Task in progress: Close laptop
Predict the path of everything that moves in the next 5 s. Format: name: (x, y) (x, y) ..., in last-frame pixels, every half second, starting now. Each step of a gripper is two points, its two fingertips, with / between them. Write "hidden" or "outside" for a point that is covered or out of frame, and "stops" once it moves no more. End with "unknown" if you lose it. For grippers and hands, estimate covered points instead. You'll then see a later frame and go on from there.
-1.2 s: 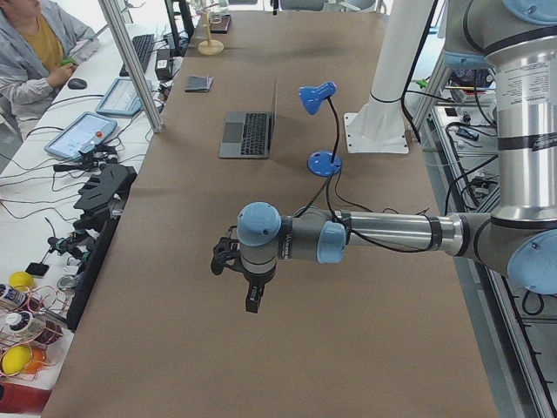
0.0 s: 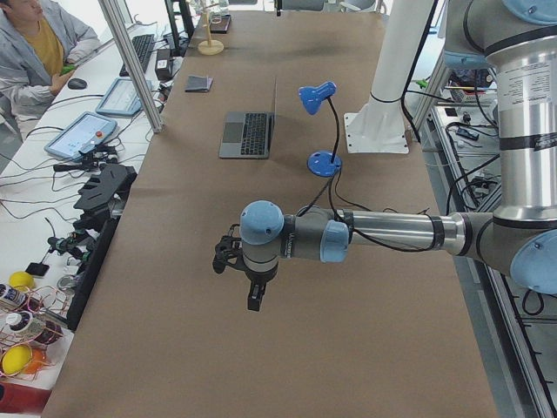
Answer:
left gripper: (253, 311)/(254, 308) (252, 307)/(253, 305) (253, 304)/(254, 302) (258, 302)/(259, 300) (261, 252)/(262, 250) (264, 199)/(265, 197) (276, 159)/(276, 158) (289, 135)/(289, 133) (289, 127)/(289, 125) (282, 125)/(282, 124) (264, 126)/(264, 124)
right gripper: (278, 16)/(278, 15) (280, 16)/(280, 15) (280, 17)/(280, 16) (280, 17)/(280, 17) (281, 31)/(281, 29) (283, 45)/(283, 43) (288, 62)/(288, 60) (290, 74)/(290, 72) (282, 75)/(282, 73) (272, 76)/(272, 75) (260, 82)/(260, 80)

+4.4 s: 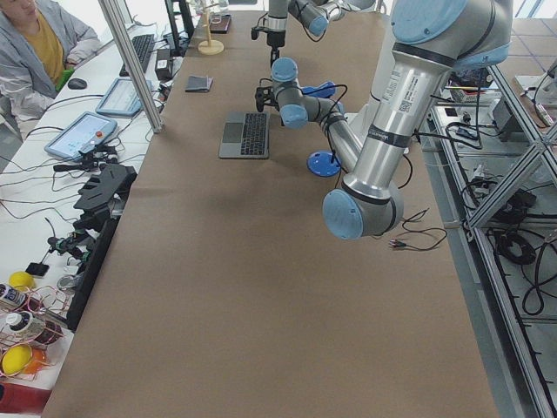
left gripper: (285, 125)/(285, 124) (266, 126)/(266, 124) (247, 127)/(247, 125) (234, 142)/(234, 140) (227, 164)/(227, 162) (230, 196)/(230, 194) (232, 228)/(233, 226) (239, 267)/(240, 265) (252, 321)/(253, 318) (250, 320)/(251, 317) (247, 315)/(248, 313)
right gripper: (273, 76)/(273, 74) (261, 81)/(261, 79) (249, 87)/(249, 85) (239, 102)/(239, 100) (236, 102)/(236, 100) (244, 77)/(244, 75) (252, 52)/(252, 51) (258, 36)/(258, 34) outside outside outside

